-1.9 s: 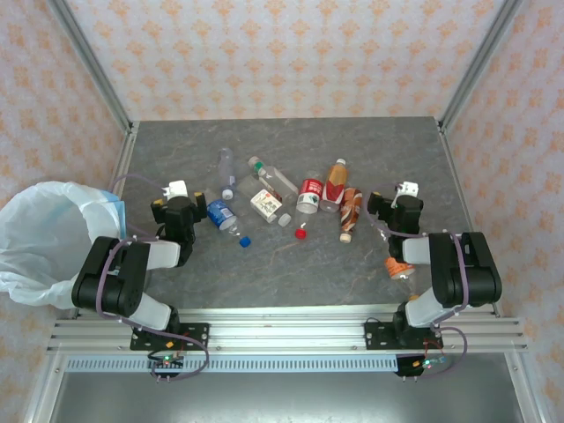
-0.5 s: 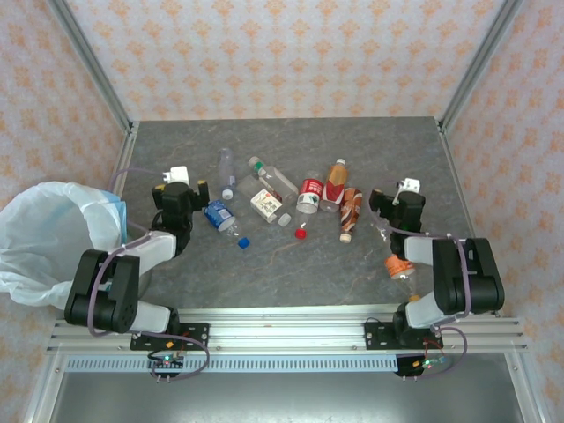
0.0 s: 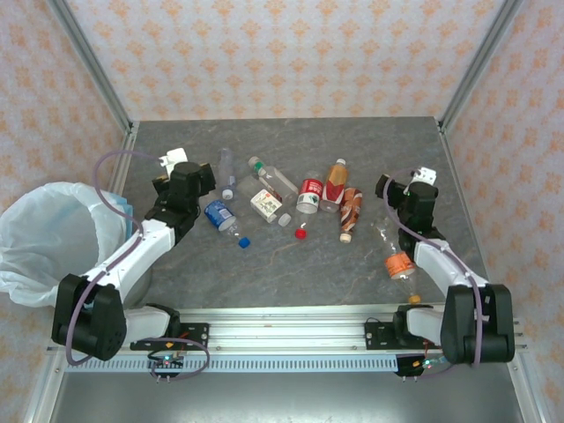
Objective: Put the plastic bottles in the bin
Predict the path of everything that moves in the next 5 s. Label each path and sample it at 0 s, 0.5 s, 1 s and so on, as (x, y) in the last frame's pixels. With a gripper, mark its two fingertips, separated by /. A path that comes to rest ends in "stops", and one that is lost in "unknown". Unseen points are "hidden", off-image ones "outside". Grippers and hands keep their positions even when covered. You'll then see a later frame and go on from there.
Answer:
clear bottle with blue label and cap: (220, 216) (220, 216) (221, 215) (222, 214) (220, 207) (206, 183) (157, 167) (93, 178) (44, 190) (54, 204) (68, 215)
robot's left gripper: (167, 177)/(200, 168) (200, 216)/(226, 200) (207, 224)/(232, 208) (214, 223)/(230, 213) (215, 213)/(227, 206) (202, 186)/(214, 179) (155, 163)/(169, 155) (69, 187)/(83, 173) (32, 196)/(46, 180) (36, 226)/(44, 211) (76, 219)/(83, 205)
robot's right gripper: (388, 177)/(418, 188) (382, 171)/(408, 184) (370, 175)/(394, 186) (356, 181)/(382, 188) (363, 169)/(388, 178) (370, 166)/(396, 177) (374, 159)/(399, 171) stops

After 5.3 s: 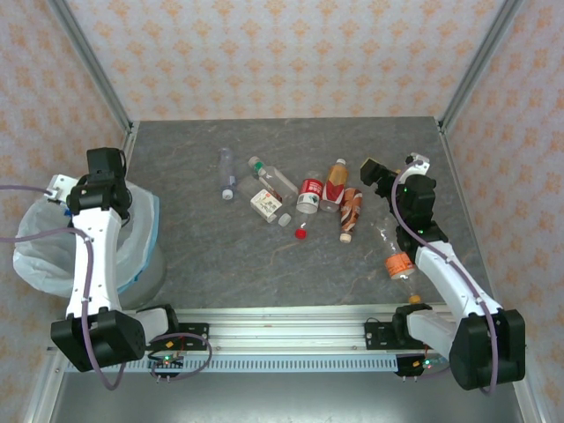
clear bottle with blue label and cap: (81, 218) (108, 250) hidden hidden hidden hidden hidden (107, 259) stops
clear bottle with orange label and cap: (396, 259) (396, 259) (396, 259) (394, 258) (391, 257) (387, 255) (387, 252) (386, 244) (376, 220) (343, 186) (307, 161)
robot's left gripper: (78, 225)/(92, 194) (80, 214)/(98, 179) (82, 194)/(106, 159) (129, 170)/(158, 146) (174, 160)/(203, 146) (183, 164)/(212, 150) (186, 166)/(214, 151) (186, 165)/(214, 151) (203, 169)/(232, 161) (237, 175)/(261, 171) (277, 183)/(295, 190)
robot's right gripper: (371, 161)/(396, 171) (371, 161)/(397, 172) (374, 172)/(402, 181) (383, 199)/(411, 214) (380, 235)/(410, 248) (375, 242)/(403, 252) (378, 239)/(396, 249) (386, 230)/(403, 241) (378, 204)/(392, 214) (341, 172)/(351, 181) (302, 140)/(311, 148)

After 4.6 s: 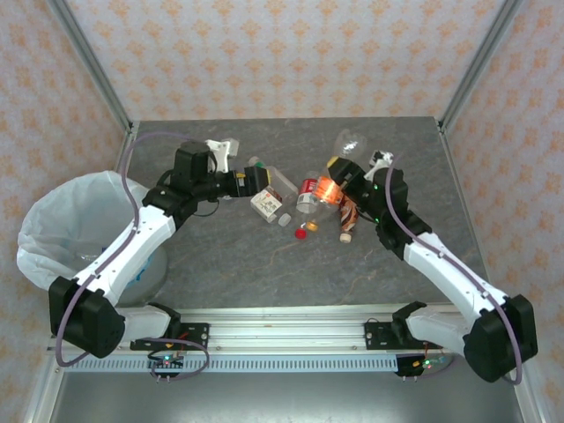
clear bottle with orange label and cap: (335, 179) (300, 157) (293, 158) (287, 156) (281, 154) (244, 150) (193, 139) (137, 134) (63, 162) (44, 197) (84, 239)
robot's left gripper: (245, 177)/(269, 176) (282, 185)/(300, 193) (290, 170)/(306, 181) (291, 171)/(303, 178) (278, 168)/(294, 172) (240, 164)/(260, 164) (192, 152)/(216, 150) (134, 155)/(162, 149) (67, 184)/(97, 169) (54, 215)/(74, 194) (68, 220)/(92, 192)
robot's right gripper: (333, 162)/(342, 171) (299, 139)/(307, 148) (290, 139)/(297, 147) (290, 139)/(298, 148) (314, 134)/(333, 145) (334, 150)/(359, 164) (341, 150)/(366, 166) (341, 151)/(365, 166) (326, 153)/(351, 165) stops

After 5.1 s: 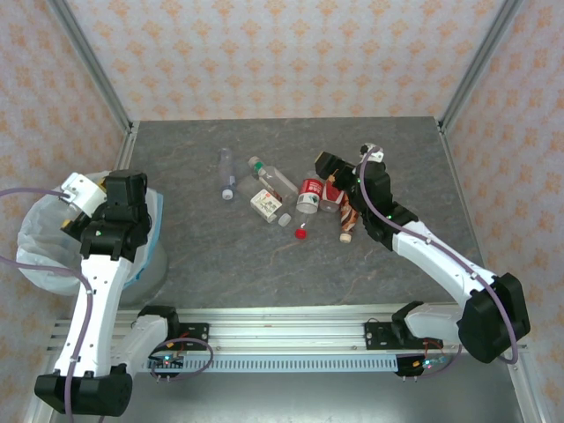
brown striped coffee bottle: (350, 213) (350, 213) (350, 213) (350, 213) (350, 213) (350, 213) (351, 213) (352, 212) (355, 205) (359, 198) (331, 186)
robot's left gripper: (69, 220)/(95, 190) (76, 214)/(106, 182) (120, 183)/(152, 161) (152, 169)/(184, 157) (174, 167)/(206, 158) (172, 165)/(205, 157) (171, 166)/(204, 158) (172, 167)/(205, 158) (173, 167)/(206, 158) (178, 166)/(210, 158) (192, 163)/(221, 157)
robot's right gripper: (324, 156)/(350, 167) (327, 158)/(353, 169) (337, 177)/(365, 187) (344, 206)/(373, 215) (345, 228)/(370, 234) (339, 229)/(356, 234) (341, 231)/(355, 235) (346, 231)/(355, 234) (351, 231)/(360, 234) (352, 219)/(361, 221) (329, 208)/(338, 208)

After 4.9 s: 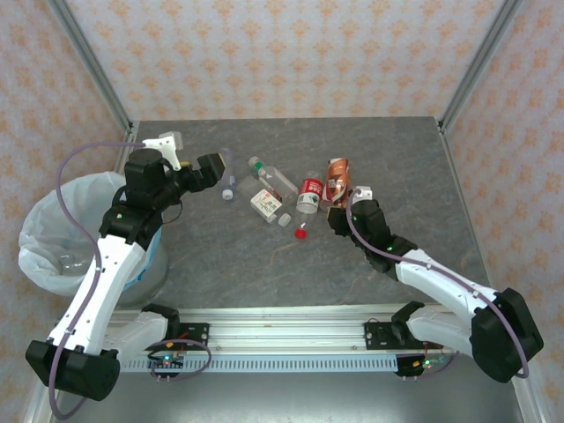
brown striped coffee bottle: (337, 187) (308, 181) (274, 180) (267, 178) (259, 178) (254, 178) (242, 175) (205, 167) (156, 177) (108, 201) (81, 229)
robot's left gripper: (189, 164)/(218, 158) (219, 164)/(245, 158) (243, 164)/(265, 156) (252, 162)/(269, 154) (255, 165)/(268, 161) (255, 165)/(267, 161) (246, 161)/(259, 158) (195, 147)/(213, 143) (131, 148)/(153, 141) (73, 172)/(98, 160) (41, 207)/(61, 190)
robot's right gripper: (334, 209)/(343, 209) (305, 205)/(312, 203) (275, 207)/(282, 204) (267, 205)/(273, 202) (257, 206)/(263, 202) (257, 206)/(263, 202) (255, 206)/(269, 197) (275, 191)/(303, 184) (294, 181)/(325, 182) stops

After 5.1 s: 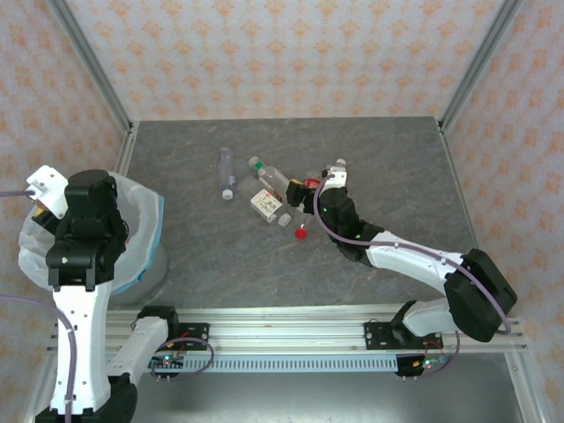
brown striped coffee bottle: (92, 238) (107, 244) (109, 242) hidden hidden hidden hidden hidden hidden hidden hidden
clear bottle with red label and cap: (308, 202) (308, 202) (308, 202) (308, 202) (308, 202) (308, 201) (308, 201) (311, 200) (309, 192) (304, 184) (292, 177)
robot's left gripper: (45, 208)/(64, 191) (62, 216)/(93, 183) (93, 197)/(122, 168) (133, 176)/(161, 156) (183, 161)/(212, 150) (205, 161)/(234, 153) (203, 160)/(233, 152) (200, 160)/(231, 152) (200, 160)/(231, 152) (202, 161)/(232, 153) (220, 167)/(249, 160)
robot's right gripper: (295, 181)/(325, 183) (295, 182)/(325, 185) (298, 182)/(327, 185) (302, 193)/(330, 199) (297, 224)/(322, 229) (298, 231)/(314, 235) (298, 230)/(310, 233) (302, 231)/(310, 233) (303, 224)/(310, 226) (301, 219)/(309, 219) (290, 214)/(297, 214)

